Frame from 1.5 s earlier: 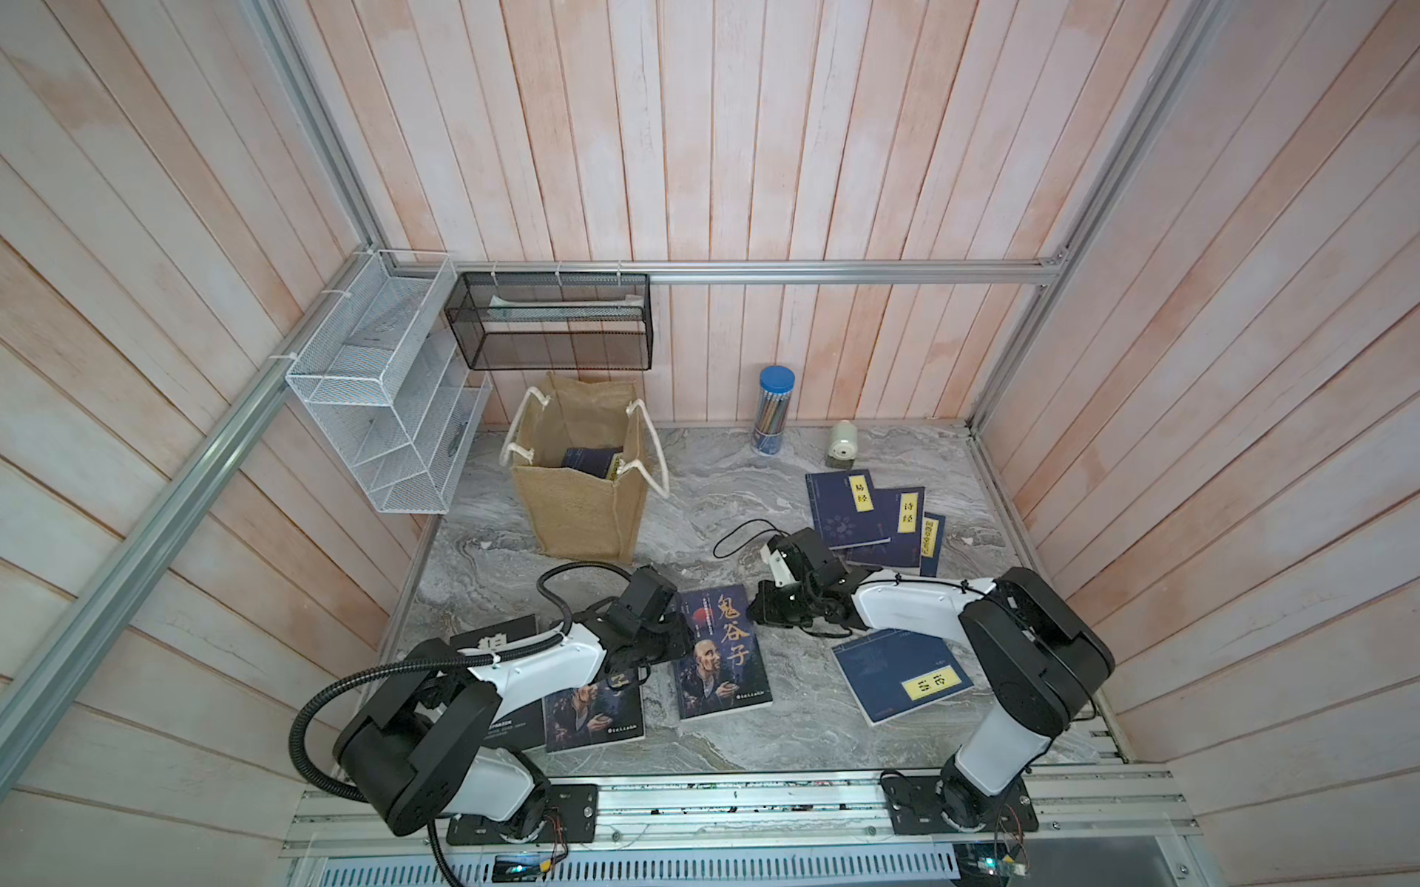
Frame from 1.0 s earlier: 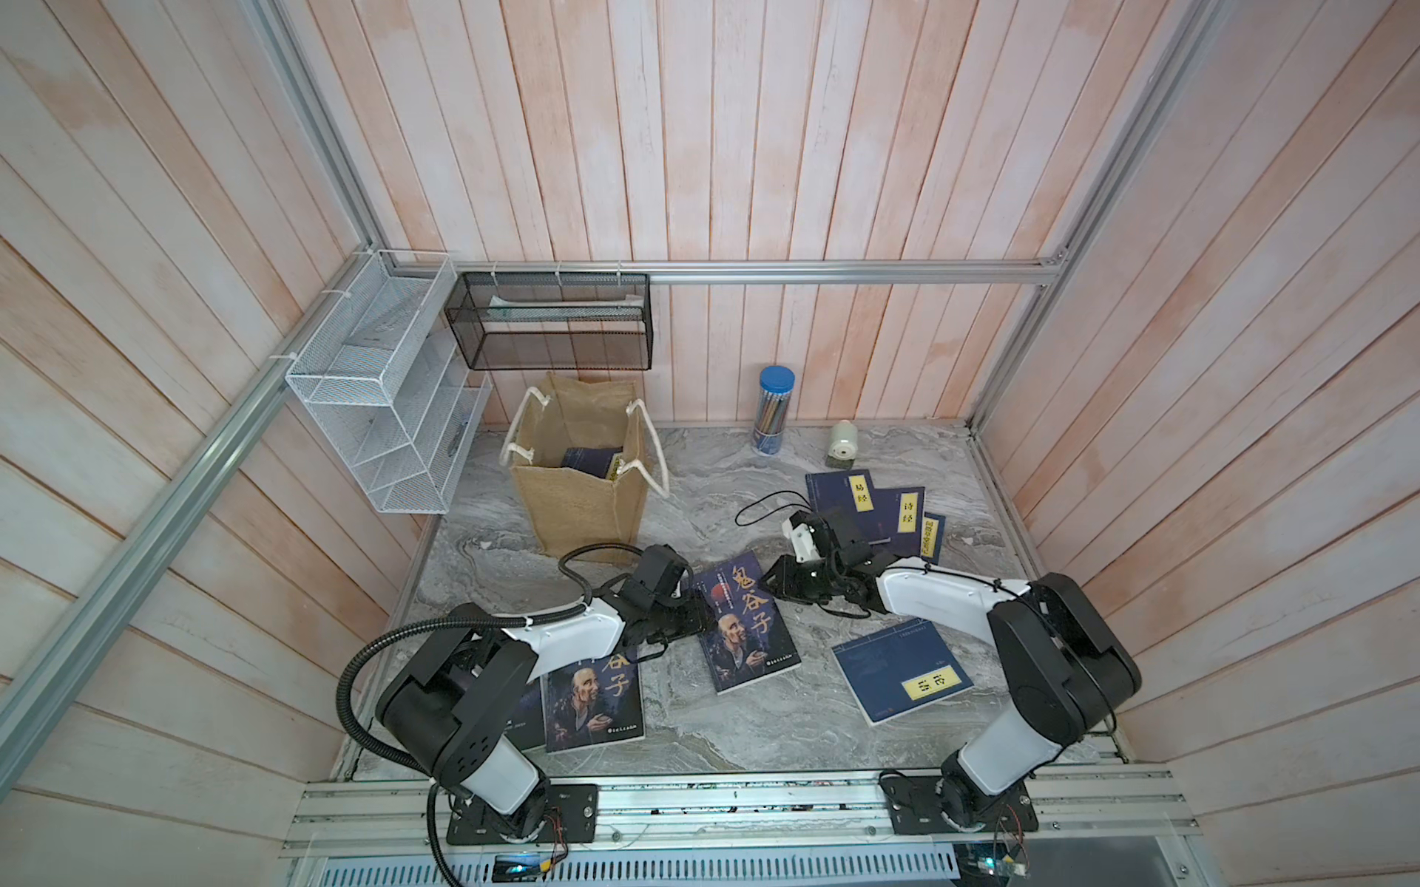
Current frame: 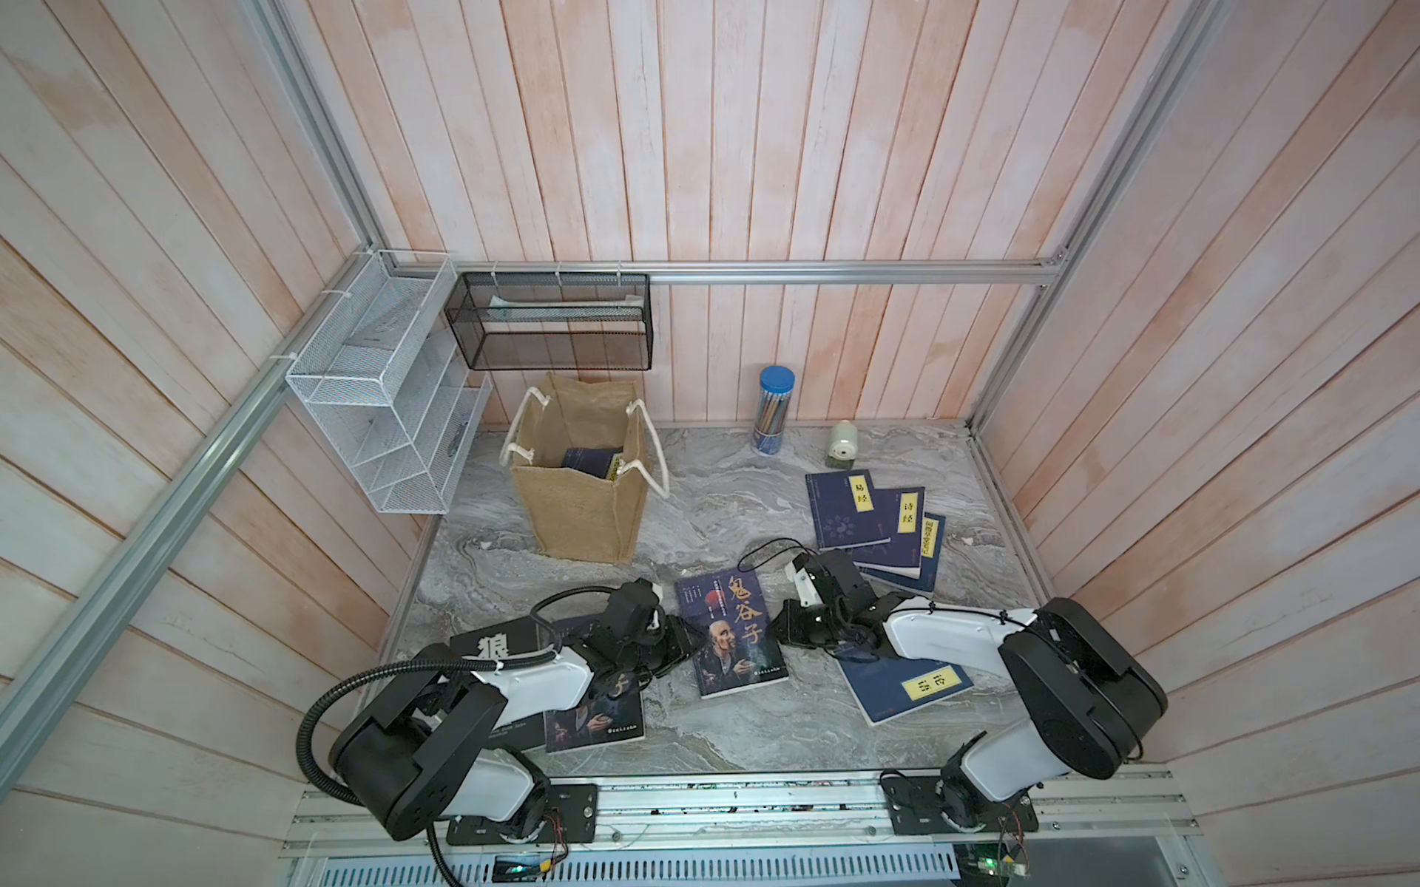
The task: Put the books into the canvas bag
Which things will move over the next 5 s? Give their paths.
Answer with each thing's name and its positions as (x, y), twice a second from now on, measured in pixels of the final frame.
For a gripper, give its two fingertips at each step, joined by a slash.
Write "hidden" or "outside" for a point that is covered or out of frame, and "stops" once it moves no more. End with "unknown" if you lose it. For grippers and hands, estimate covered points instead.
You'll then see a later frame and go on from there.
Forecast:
dark purple book with portrait and gold title: (730, 632) (732, 612) (734, 591) (690, 555) (616, 507) (541, 459) (536, 405) (567, 402) (583, 419) (596, 436) (598, 446)
robot's left gripper: (692, 650)/(707, 640) (704, 635)/(717, 625) (718, 626)/(722, 623) (675, 560)/(681, 559) (591, 547)/(598, 547) (534, 502)/(543, 501) (526, 432)/(535, 431) (556, 426)/(562, 425) (558, 443)/(565, 443) (585, 450)/(591, 450) (581, 462)/(587, 462)
robot's right gripper: (768, 631)/(771, 631) (769, 630)/(771, 630) (771, 632)/(777, 633) (743, 541)/(755, 542) (685, 453)/(700, 455) (627, 436)/(643, 437) (626, 446)/(639, 448) (632, 454)/(633, 454) stops

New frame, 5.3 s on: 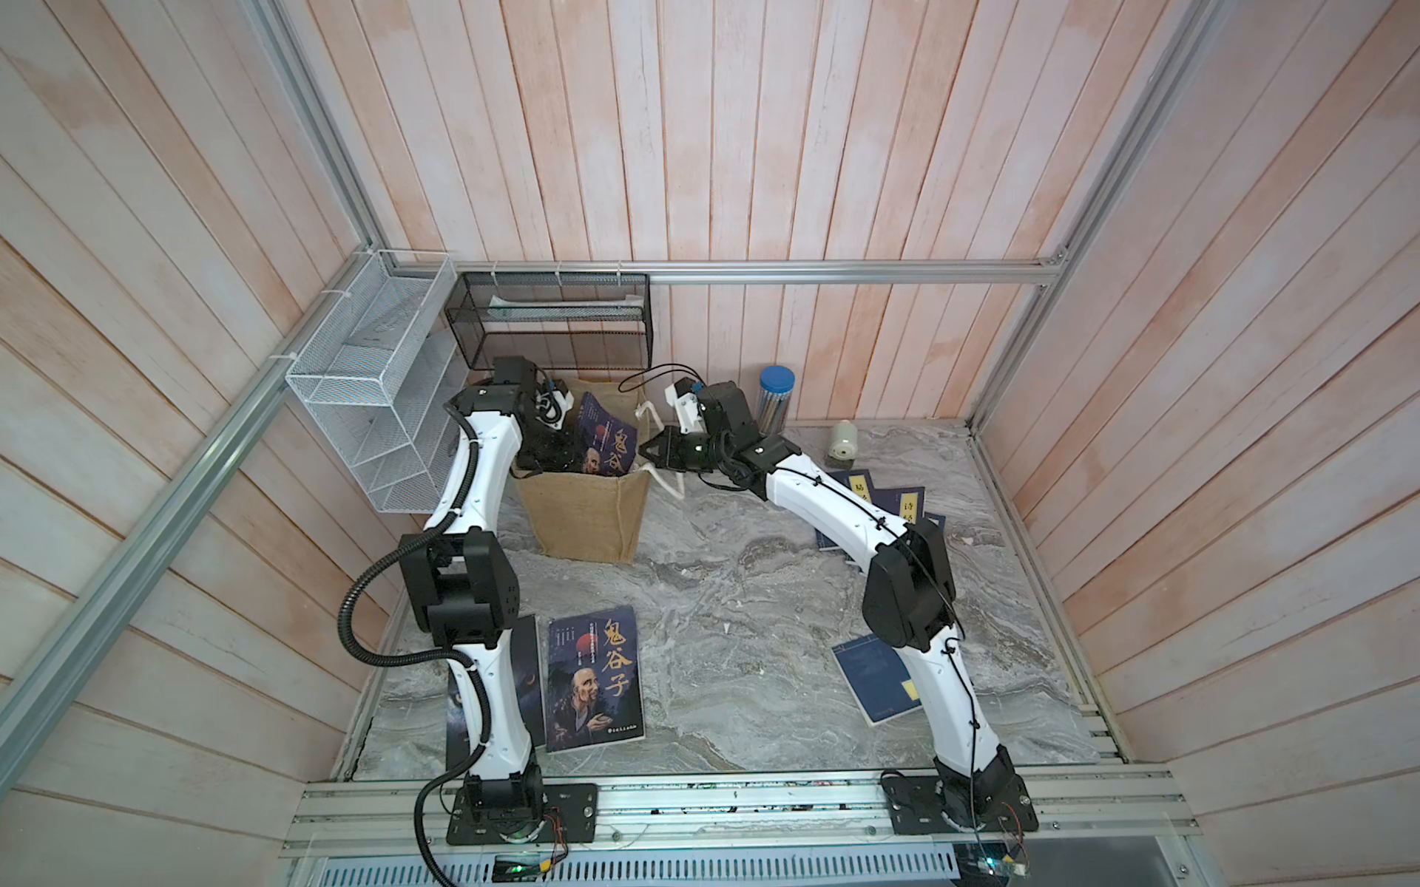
dark purple book with portrait and gold title: (592, 676) (592, 676) (592, 676) (592, 676) (592, 676) (592, 678) (596, 677) (603, 676) (631, 667) (671, 654) (688, 648)
robot's left gripper: (575, 462)/(581, 461) (555, 452)/(577, 451) (522, 416)/(549, 415) (537, 570)/(565, 561) (565, 627)/(589, 609) (555, 649)/(582, 623) (558, 642)/(586, 617) (546, 663)/(578, 635) (580, 653)/(610, 629) (636, 632)/(665, 612) (635, 663)/(663, 643)
robot's right gripper: (640, 449)/(640, 449) (639, 449)/(639, 449) (630, 442)/(639, 443) (639, 519)/(651, 519) (630, 590)/(645, 591) (616, 603)/(632, 602) (627, 625)/(642, 623) (626, 627)/(635, 626) (654, 615)/(659, 615) (709, 593)/(719, 594) (704, 627)/(714, 627)

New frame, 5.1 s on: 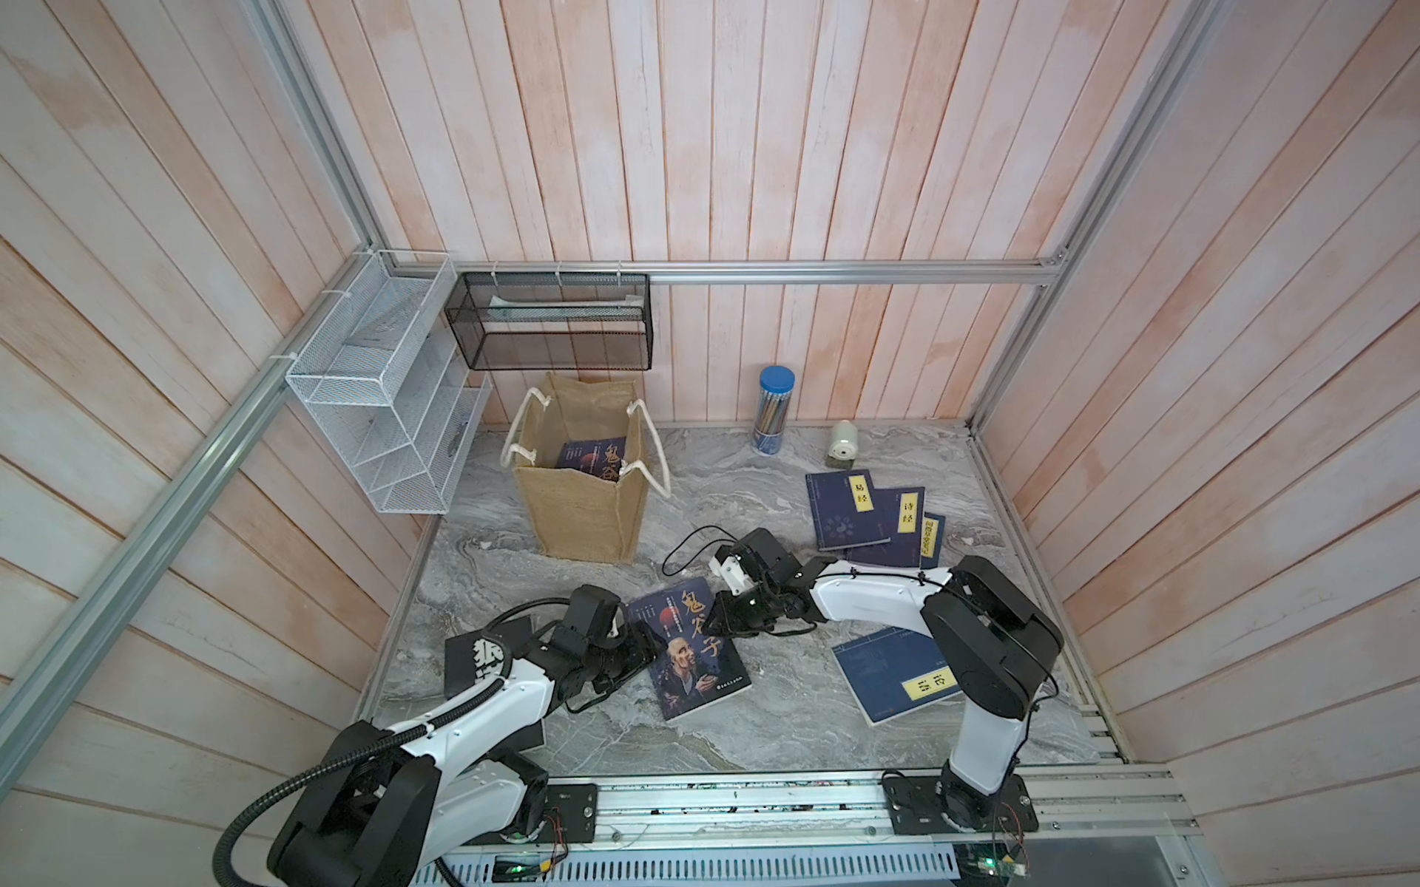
dark purple book with portrait and gold title: (688, 648) (695, 648) (701, 643) (702, 643) (703, 643) (703, 643) (705, 638) (708, 633) (715, 625) stops
robot's left gripper: (639, 666)/(666, 646) (659, 673)/(676, 655) (674, 645)/(683, 632) (663, 646)/(674, 632) (655, 667)/(670, 651) (663, 661)/(676, 644) (665, 659)/(676, 640) (668, 647)/(678, 630) (681, 639)/(690, 624) (690, 619)/(698, 605) (673, 646)/(686, 628)
robot's right gripper: (704, 630)/(712, 630) (705, 631)/(710, 631) (705, 631)/(708, 631) (710, 629)/(719, 629) (726, 617)/(737, 617) (720, 619)/(726, 619) (714, 621)/(718, 621) (713, 618)/(717, 618) (711, 615)/(714, 615) (741, 600)/(753, 600) (755, 598)/(769, 599)

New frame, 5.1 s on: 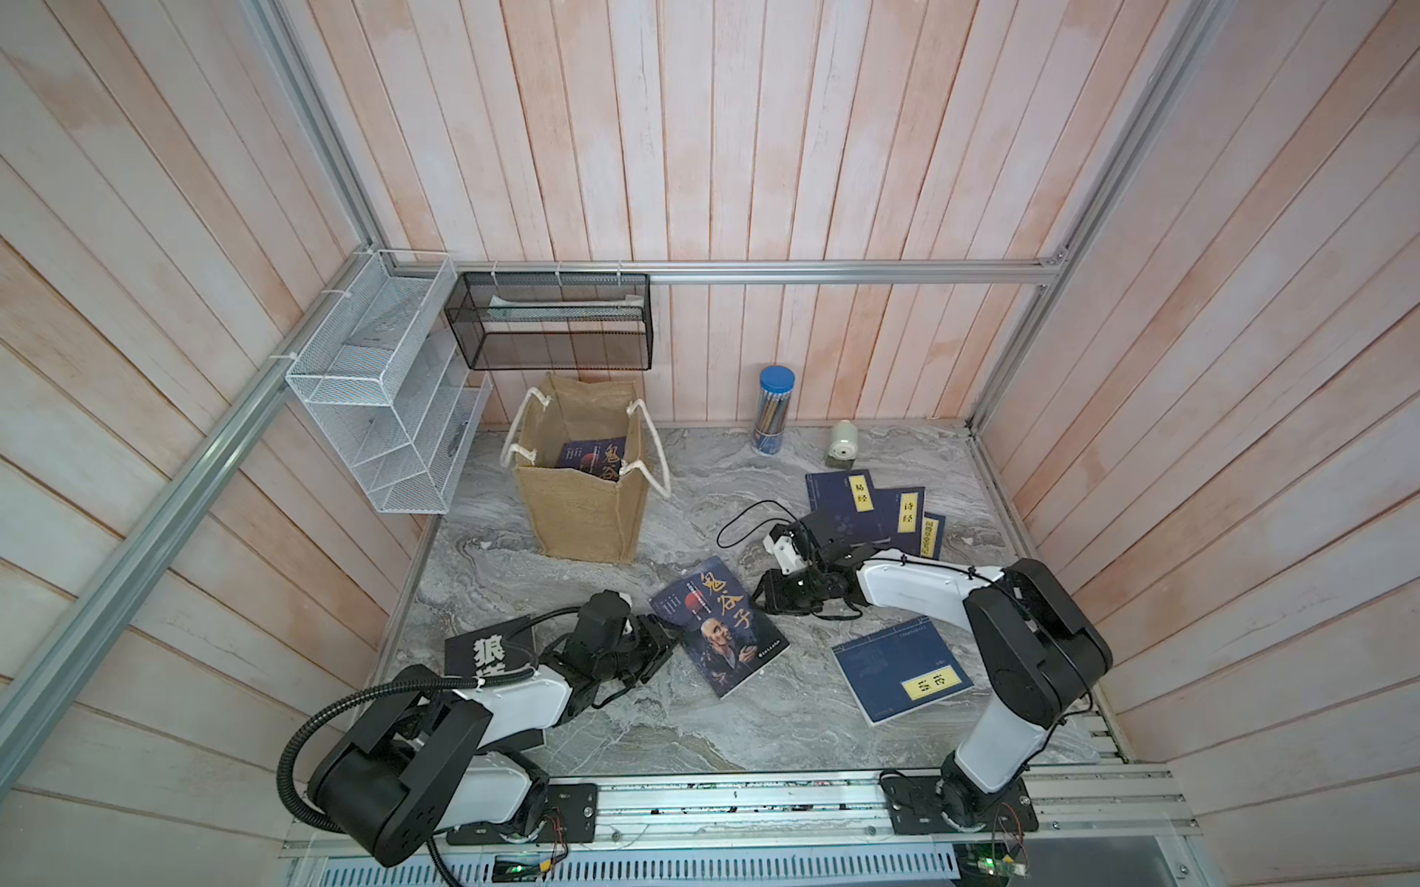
dark purple book with portrait and gold title: (719, 625) (711, 627) (706, 623) (692, 614) (688, 605) (650, 530) (577, 443) (544, 377) (579, 407) (579, 416) (580, 423)
robot's left gripper: (671, 650)/(685, 632) (674, 648)/(687, 628) (672, 644)/(682, 627) (681, 625)/(690, 611) (676, 613)/(681, 609) (639, 541)/(646, 540) (564, 467)/(573, 467) (535, 394)/(544, 394) (572, 413)/(579, 413) (571, 426)/(578, 427) (569, 435)/(576, 437)
robot's right gripper: (751, 604)/(765, 605) (745, 616)/(751, 617) (741, 611)/(744, 611) (724, 623)/(728, 624) (731, 629)/(740, 630) (731, 553)/(744, 553) (686, 455)/(700, 457) (637, 422)/(654, 424) (629, 442)/(644, 445) stops

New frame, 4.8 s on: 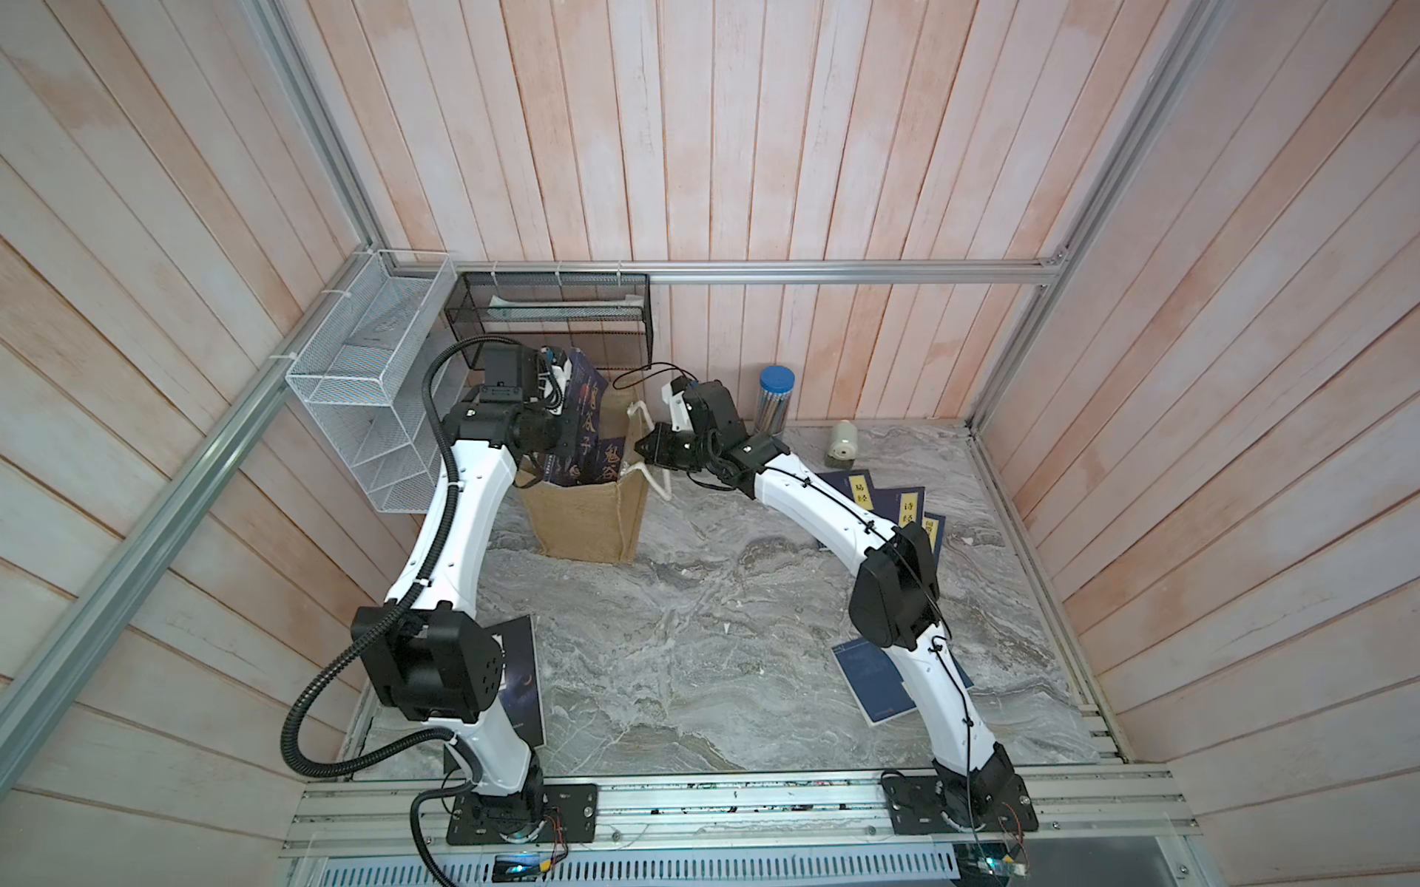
dark purple book with portrait and gold title: (575, 419) (588, 429) (589, 438) (587, 446) (587, 455) stops
robot's left gripper: (565, 428)/(572, 430) (581, 439)/(587, 441) (594, 451)/(600, 451) (575, 451)/(589, 451) (549, 431)/(573, 431) (506, 393)/(542, 392) (493, 528)/(541, 517) (478, 627)/(520, 585) (448, 667)/(475, 612) (437, 697)/(460, 640) (458, 683)/(478, 628)
robot's right gripper: (636, 446)/(636, 446) (633, 444)/(633, 444) (633, 444)/(633, 444) (632, 443)/(632, 443) (632, 443)/(632, 443) (625, 439)/(633, 440) (599, 479)/(611, 479) (552, 559)/(566, 555) (513, 614)/(528, 610) (522, 632)/(536, 628) (530, 635)/(543, 631)

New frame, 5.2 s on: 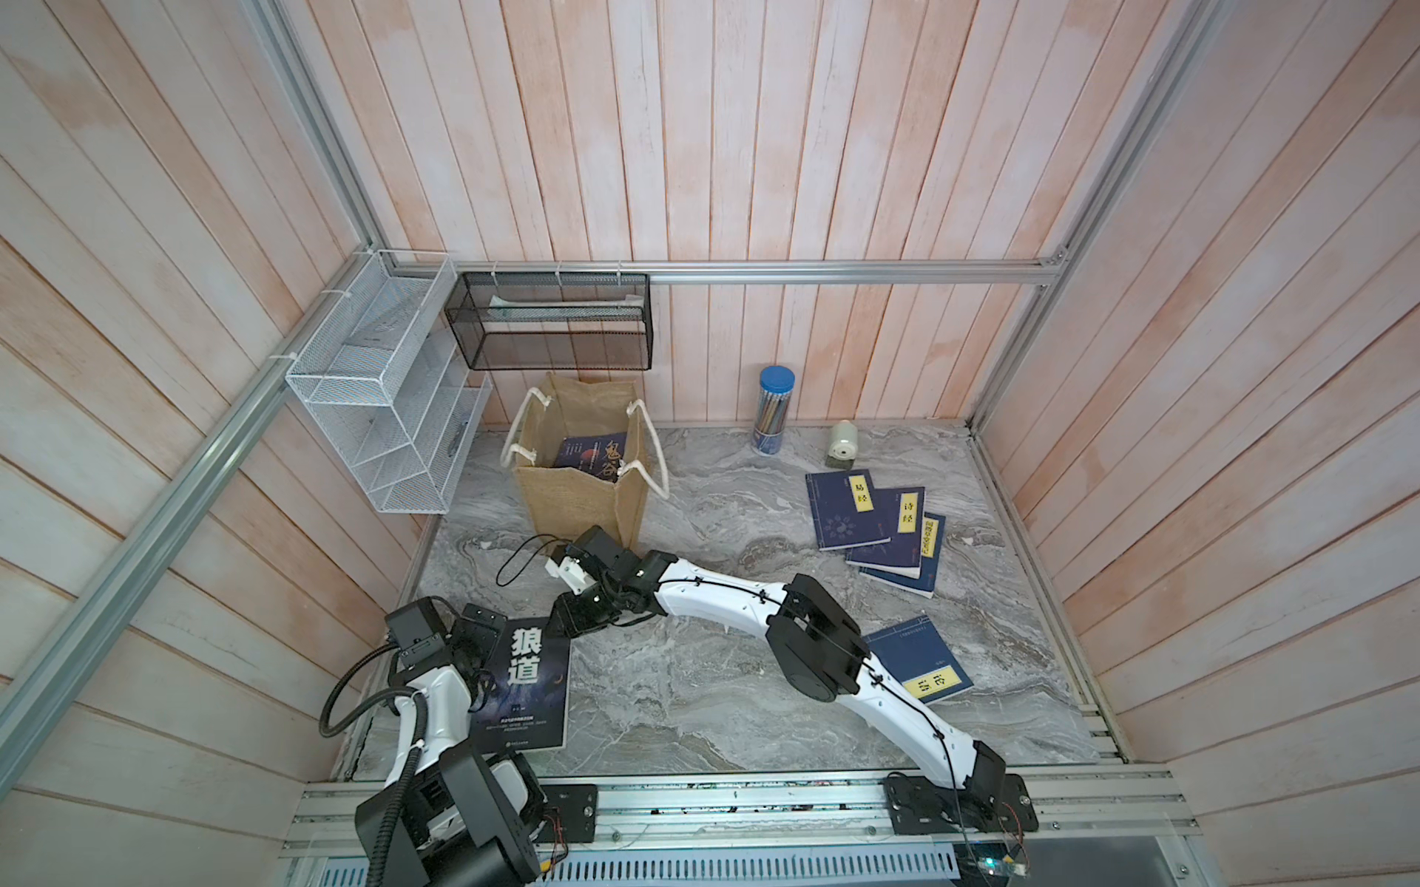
black book with white title: (519, 683) (591, 667) (674, 656) (694, 648) (708, 638) (714, 633) (713, 633) (711, 636) (708, 625) (704, 622) (675, 593)
robot's left gripper: (475, 672)/(496, 619) (550, 653)/(575, 607) (624, 650)/(656, 609) (645, 647)/(668, 617) (667, 627)/(687, 604) (651, 621)/(675, 602) (658, 655)/(679, 637) (669, 659)/(683, 644) (679, 641)/(687, 629) (679, 637)/(683, 633) (657, 610)/(662, 608)
robot's right gripper: (544, 635)/(557, 631) (618, 608)/(630, 607) (663, 591)/(676, 590) (695, 614)/(711, 613) (705, 598)/(719, 597) (744, 603)/(760, 604) (741, 627)/(754, 629) (742, 628)/(747, 629) (740, 626)/(745, 627) (736, 628)/(743, 629) (738, 603)/(751, 604)

